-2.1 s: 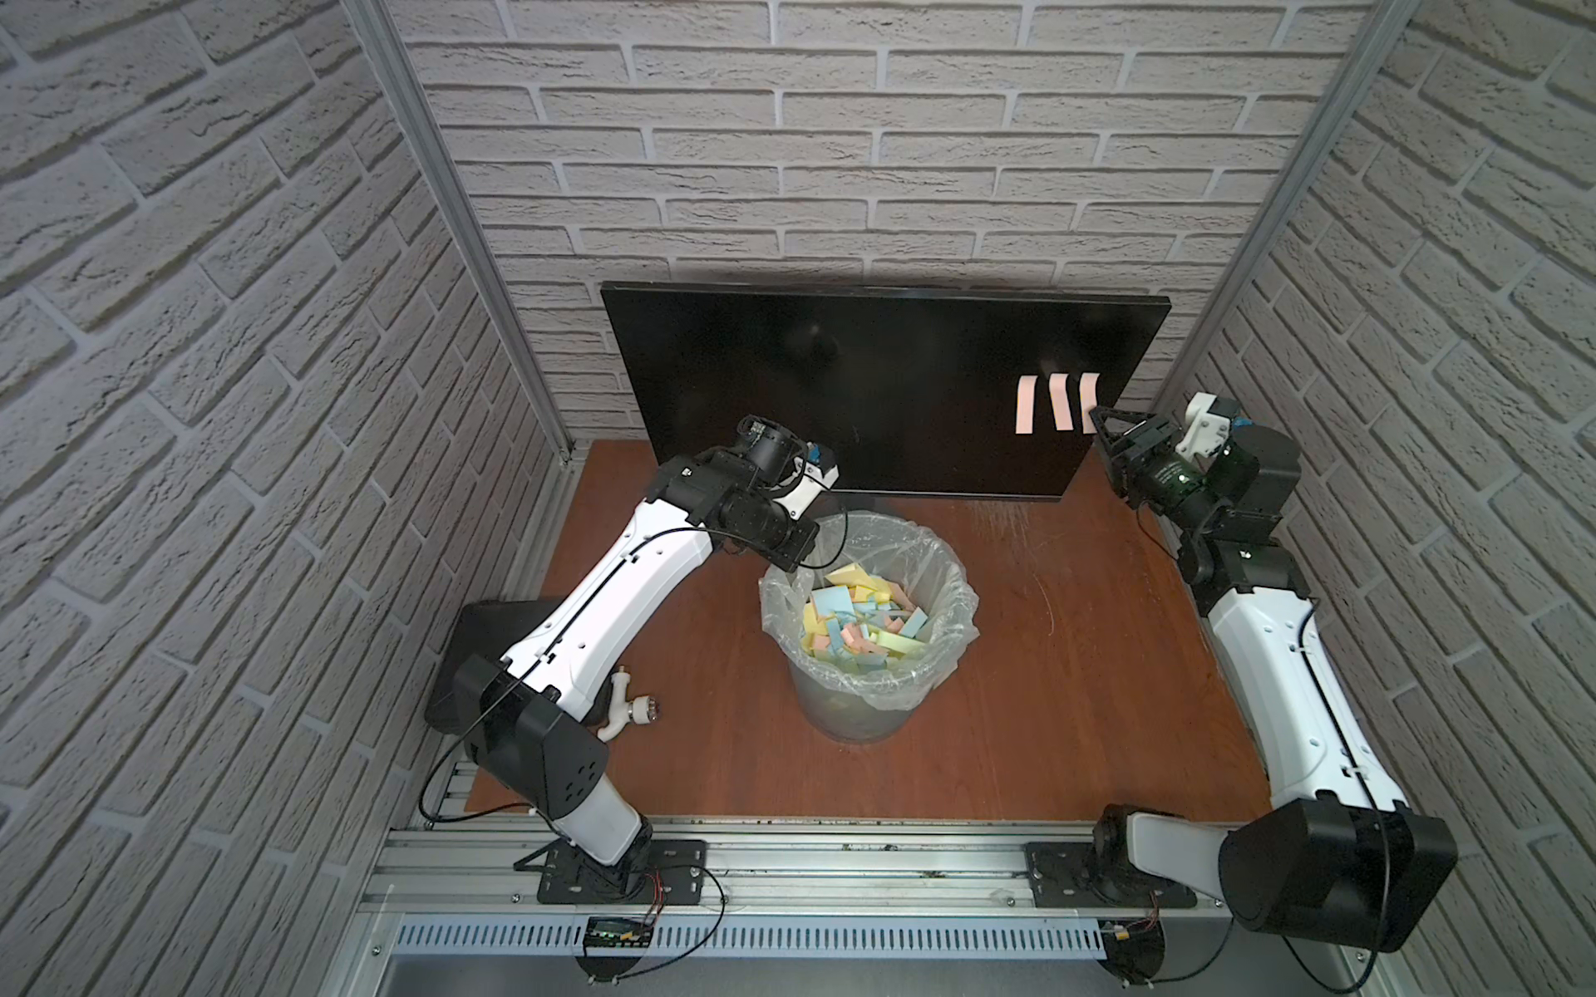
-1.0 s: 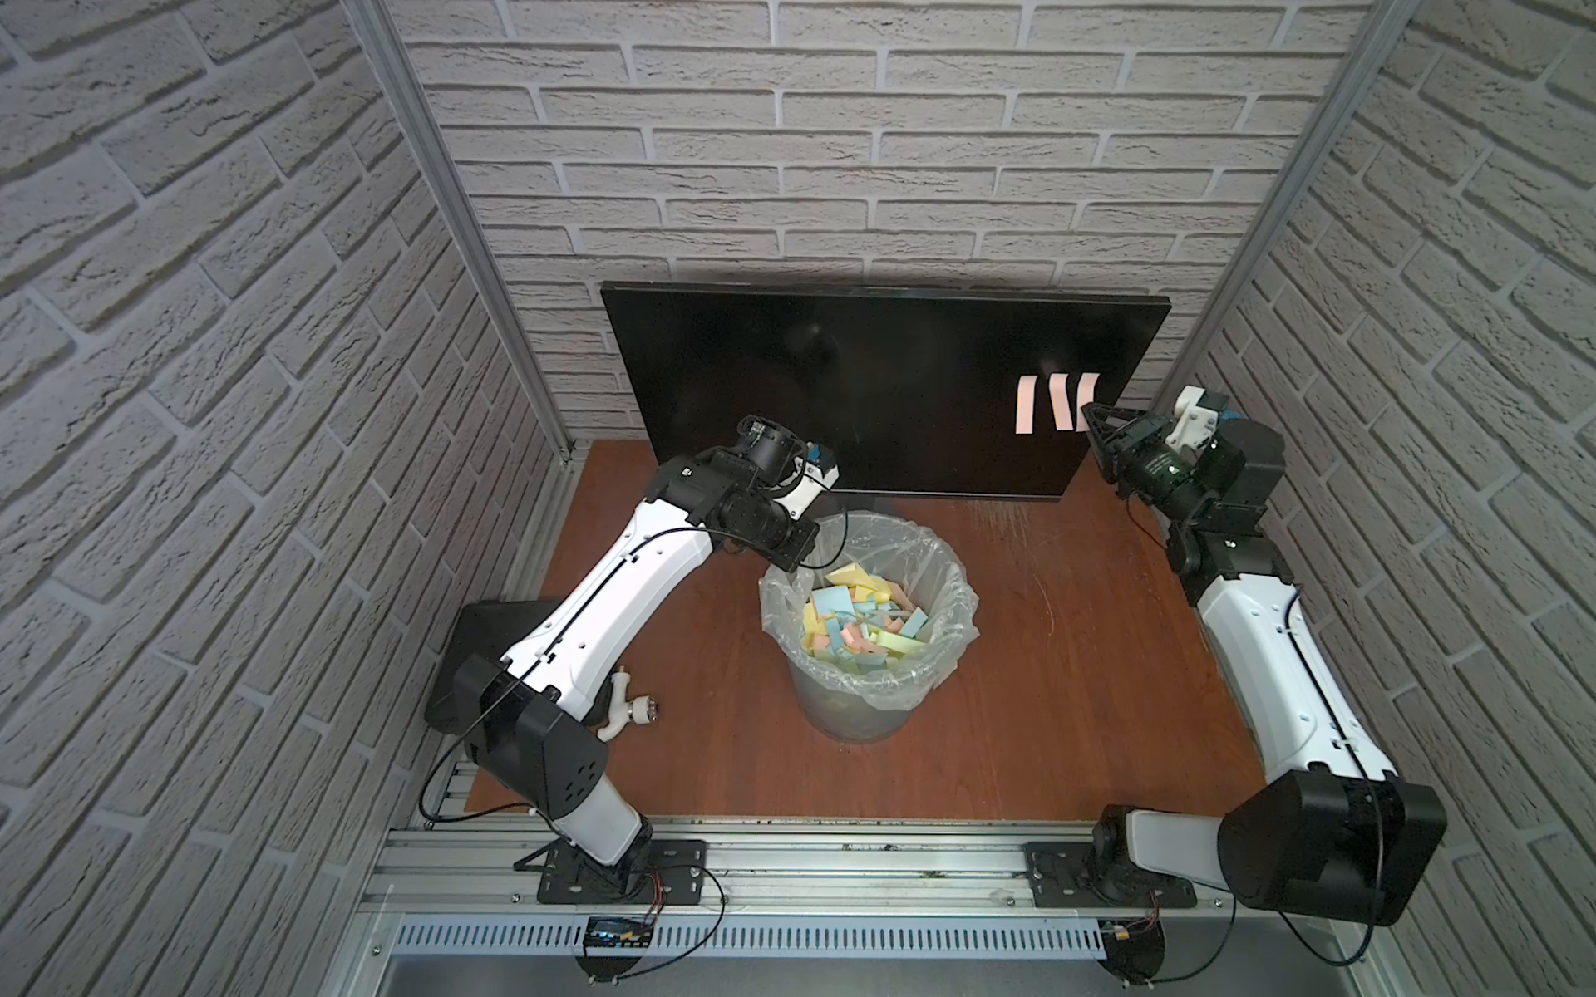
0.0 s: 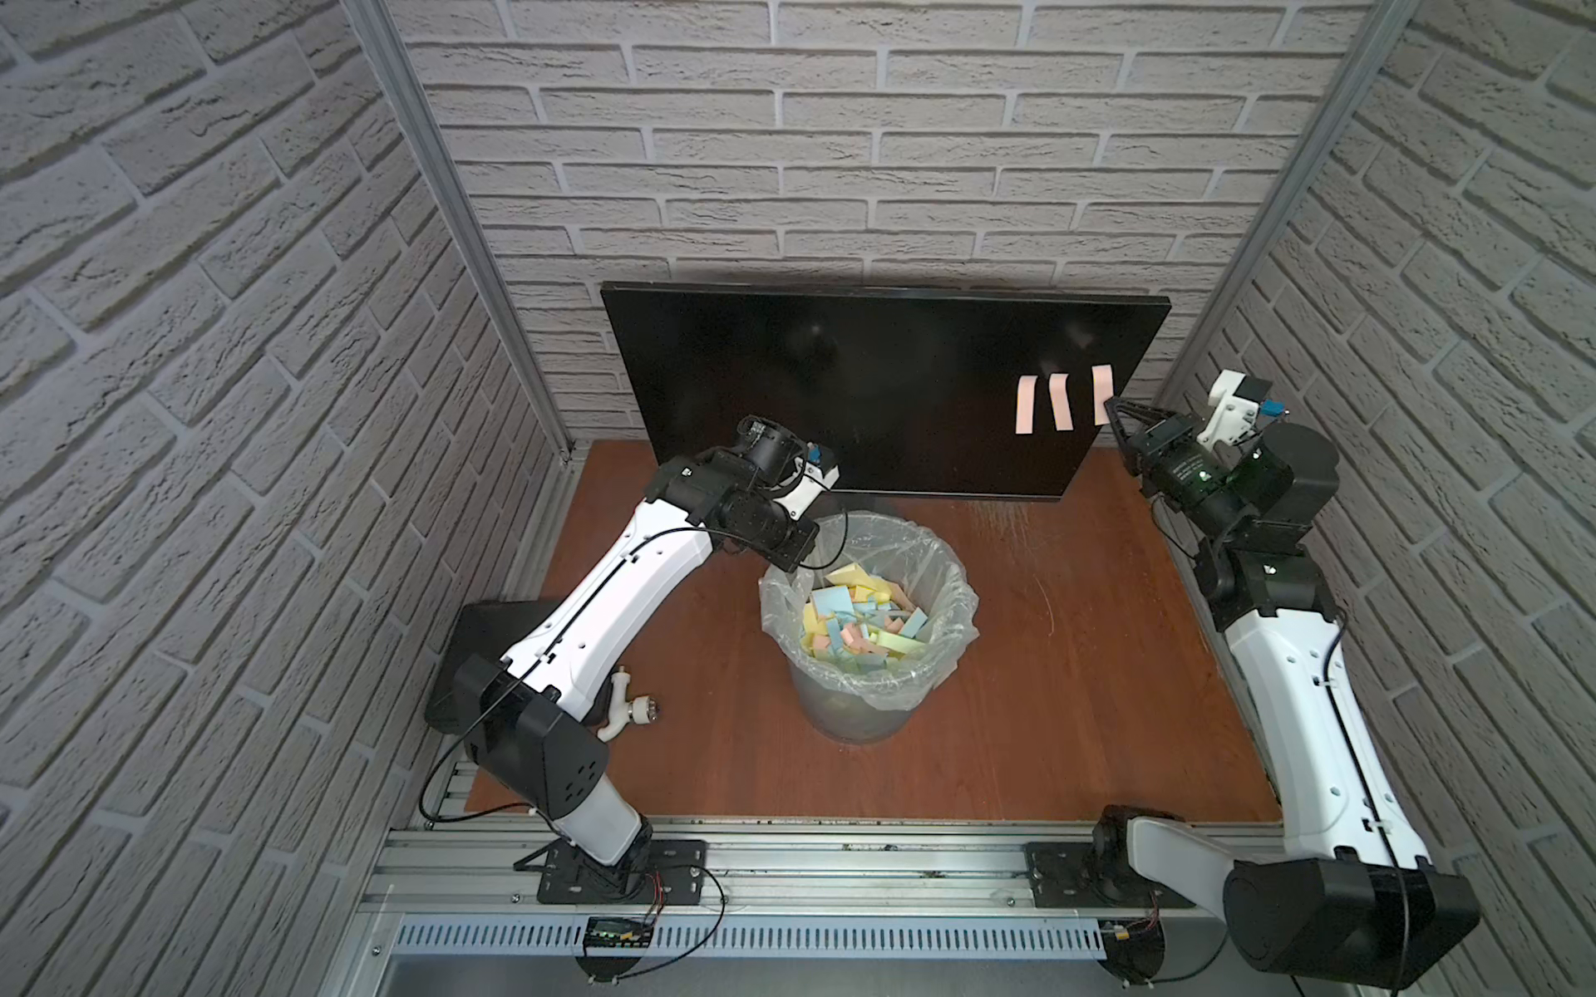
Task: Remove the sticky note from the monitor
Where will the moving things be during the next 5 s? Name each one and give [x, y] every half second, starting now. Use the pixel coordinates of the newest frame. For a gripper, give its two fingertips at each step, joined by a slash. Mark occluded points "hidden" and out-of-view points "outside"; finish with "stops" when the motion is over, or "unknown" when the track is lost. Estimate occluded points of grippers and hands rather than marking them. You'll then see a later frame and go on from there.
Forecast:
pink sticky note: [1102, 394] [1002, 444] [907, 562] [850, 635] stops
right gripper: [1105, 406]/[1110, 399] [1013, 454]/[1017, 446] [916, 549]/[921, 540] [854, 607]/[862, 593] [850, 601]/[863, 583] [938, 543]/[933, 523] [1040, 518]/[1042, 501] [1043, 488]/[1047, 470] [1047, 457]/[1052, 440] [1050, 426]/[1057, 409] [1051, 416]/[1060, 404]

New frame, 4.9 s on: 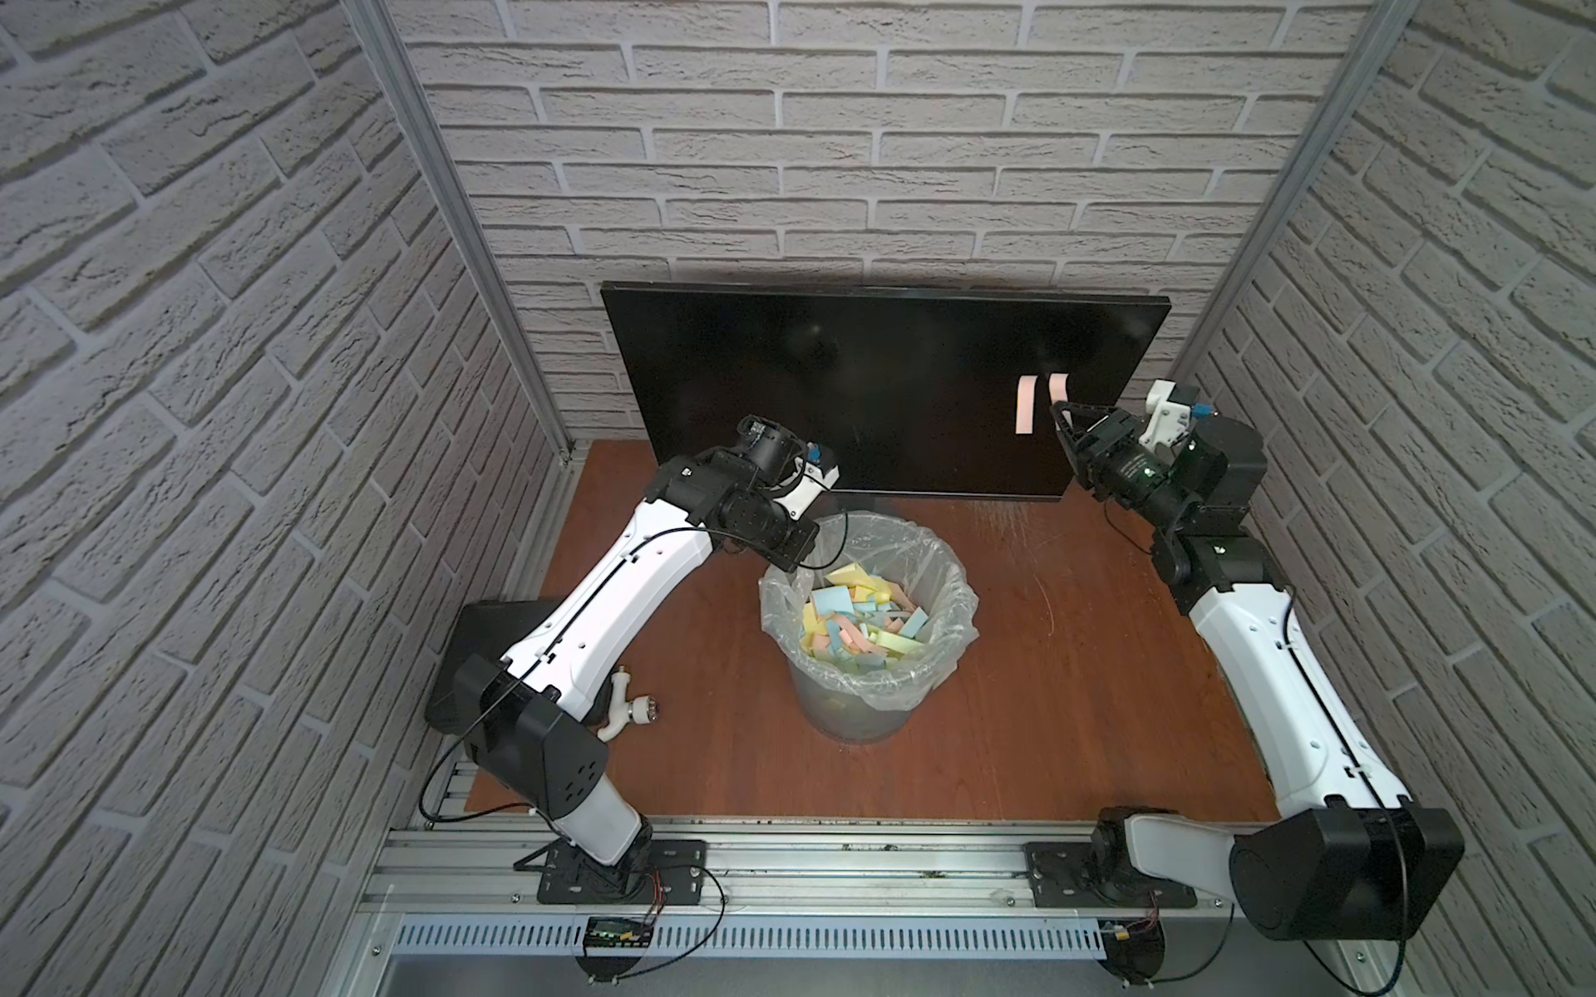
pink sticky note: [1060, 401] [1060, 401] [1062, 399] [1022, 439] [982, 479] [930, 529] [850, 604] [852, 620] [858, 627] [853, 628] [872, 611]
right gripper: [1050, 416]/[1060, 404] [1057, 414]/[1062, 406] [1062, 411]/[1067, 404] [1024, 450]/[1029, 443] [986, 490]/[991, 482] [936, 538]/[941, 530] [859, 608]/[864, 600] [850, 618]/[856, 609] [838, 627]/[845, 615] [830, 631]/[837, 619] [844, 615]/[848, 603]

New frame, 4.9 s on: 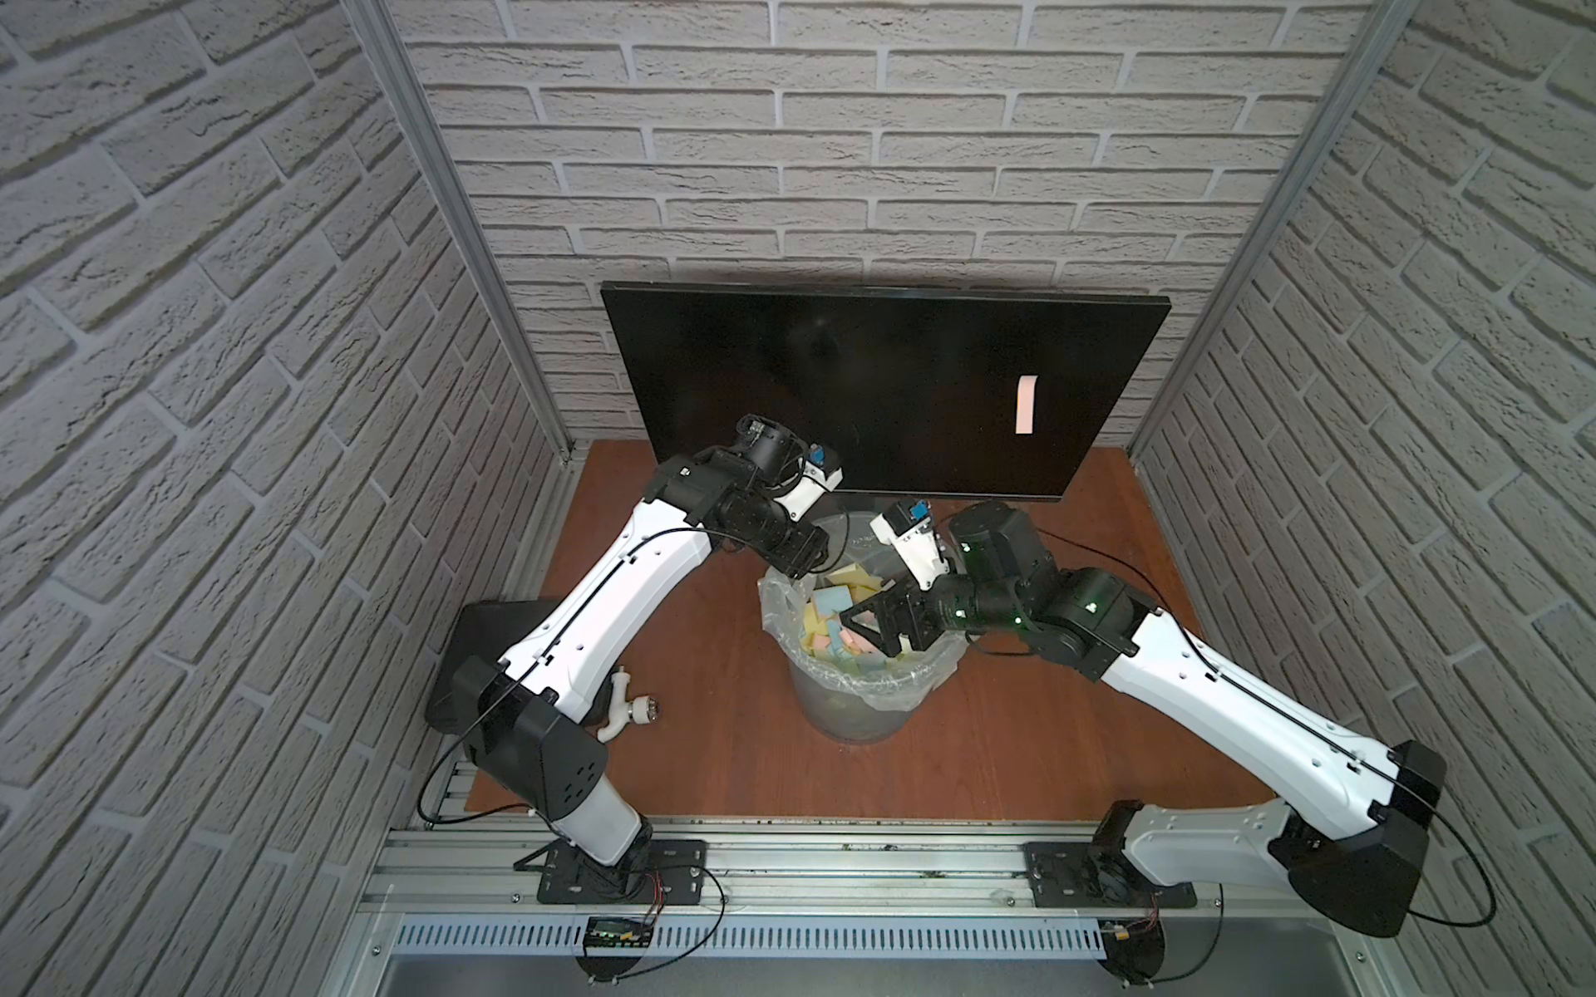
pink sticky note: [865, 618] [891, 590] [882, 588] [880, 588] [878, 586] [876, 584] [873, 588] [870, 593] [870, 607] [872, 621] [875, 628]
left gripper: [801, 578]/[825, 558] [791, 563]/[818, 532] [824, 594]/[842, 579] [832, 595]/[849, 583] [842, 593]/[854, 582] [851, 591]/[859, 581] [853, 591]/[860, 581] [853, 591]/[860, 581] [846, 589]/[858, 574] [839, 587]/[855, 567] [806, 571]/[830, 548]
right gripper: [838, 623]/[843, 611] [858, 590]/[863, 580] [847, 585]/[852, 575] [843, 580]/[848, 570] [843, 577]/[848, 567] [843, 574]/[848, 564] [845, 574]/[850, 564] [848, 576]/[853, 566] [845, 577]/[850, 567] [848, 575]/[855, 562] [888, 558]/[905, 541]

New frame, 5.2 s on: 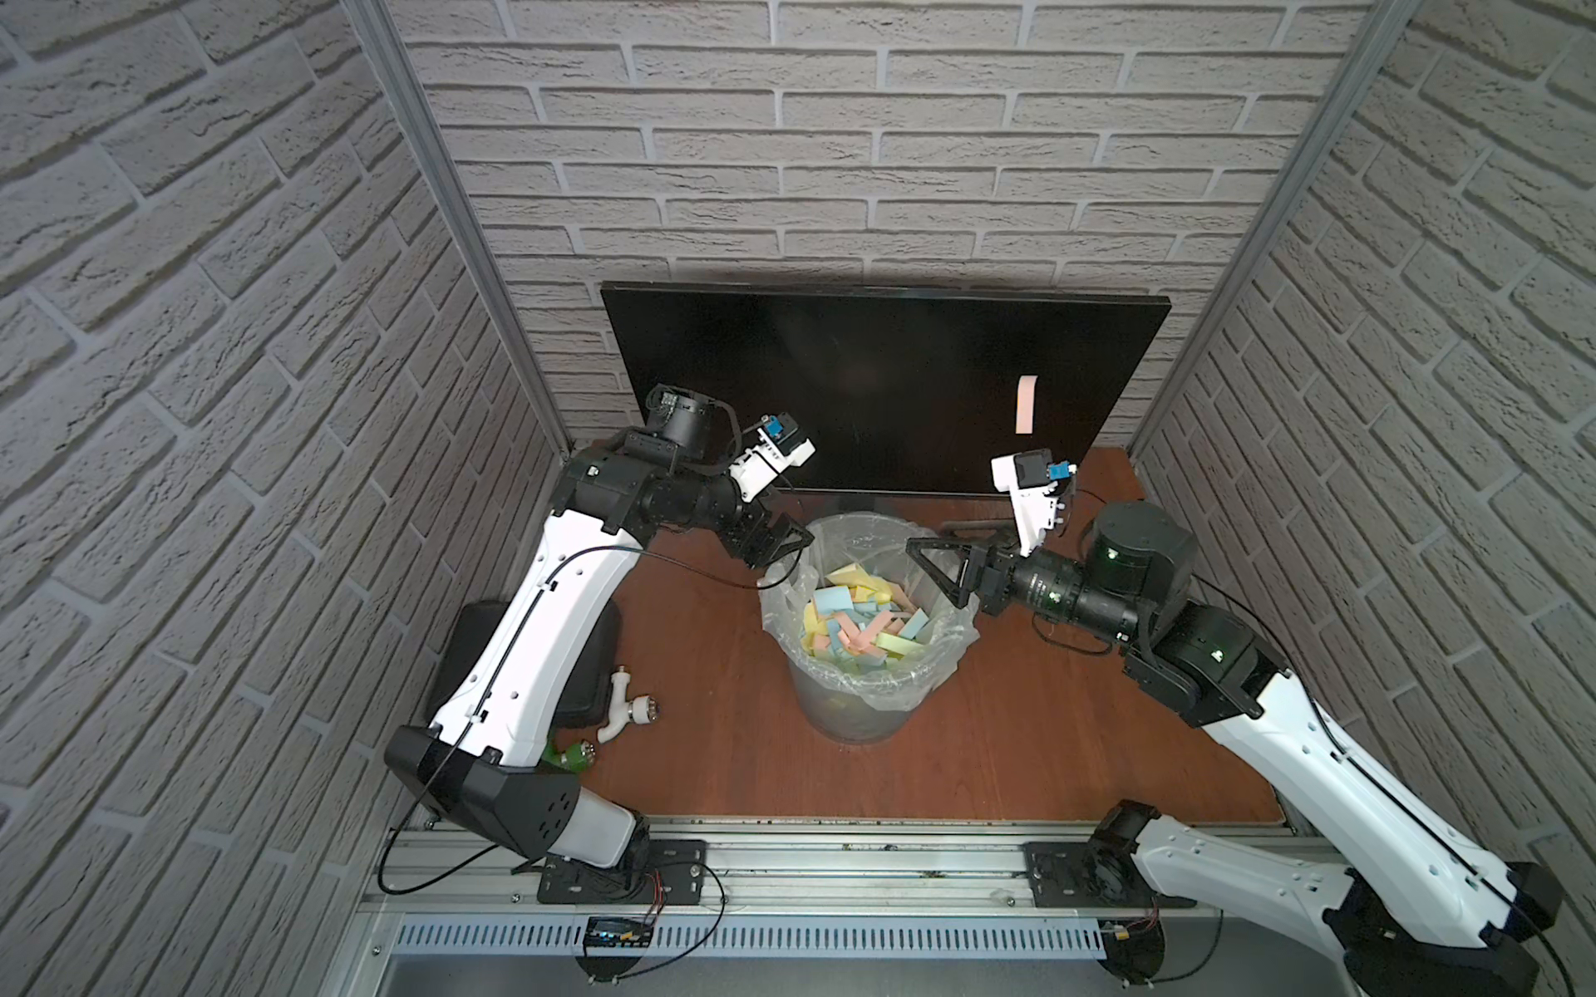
left gripper: [786, 563]/[813, 536] [783, 588]/[810, 568] stops
right gripper: [908, 551]/[928, 536] [1028, 556]/[1025, 518] [1046, 554]/[1046, 516] [1038, 514]/[1042, 484] [1024, 465]/[1033, 443] [1014, 432]/[1026, 416] [1011, 421]/[1023, 410] [1013, 419]/[1020, 411] [1020, 424]/[1025, 416] [1027, 426]/[1032, 418] [1016, 451]/[1022, 442]

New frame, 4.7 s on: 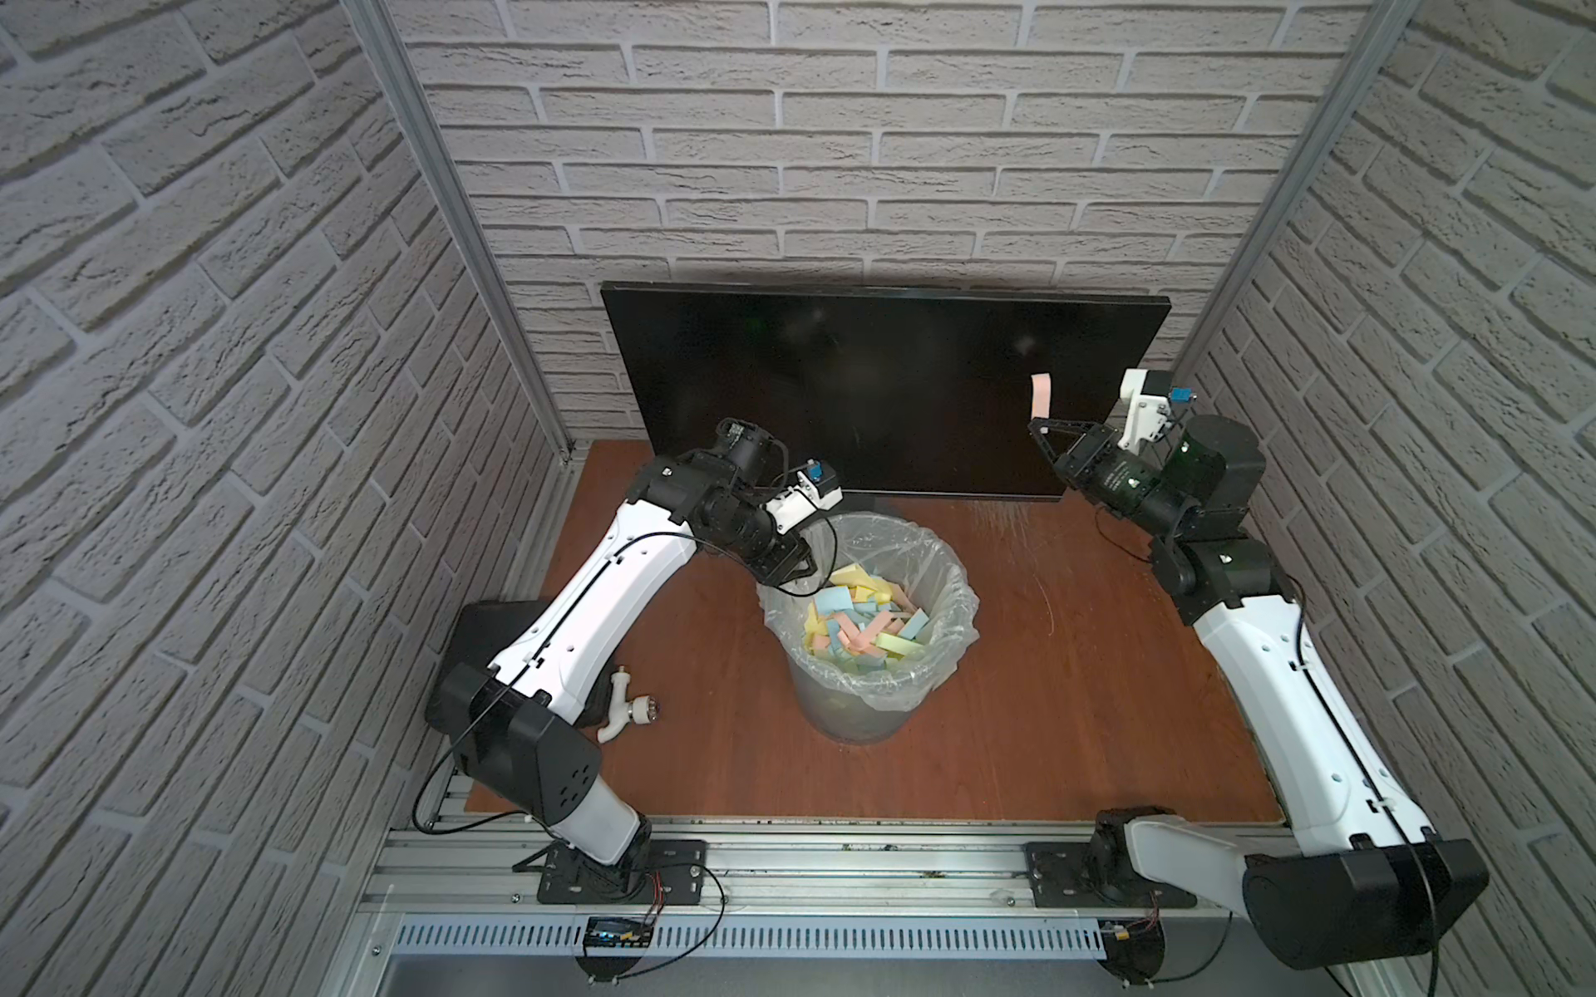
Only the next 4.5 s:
pink sticky note: [1040, 401] [1013, 439] [912, 520] [880, 606] [886, 625] stops
left gripper: [795, 586]/[810, 573] [795, 586]/[810, 573] [795, 586]/[810, 573] [794, 588]/[816, 571] [785, 578]/[814, 557] [709, 566]/[733, 533] [691, 591]/[704, 557] [691, 618]/[696, 586] stops
right gripper: [1030, 426]/[1035, 419] [1007, 468]/[1014, 458] [917, 546]/[922, 538] [869, 617]/[880, 602] [863, 601]/[879, 583] [967, 579]/[962, 552] [1025, 603]/[1022, 567] [1053, 631]/[1058, 589] [1032, 635]/[1035, 595] [1011, 639]/[1012, 601]

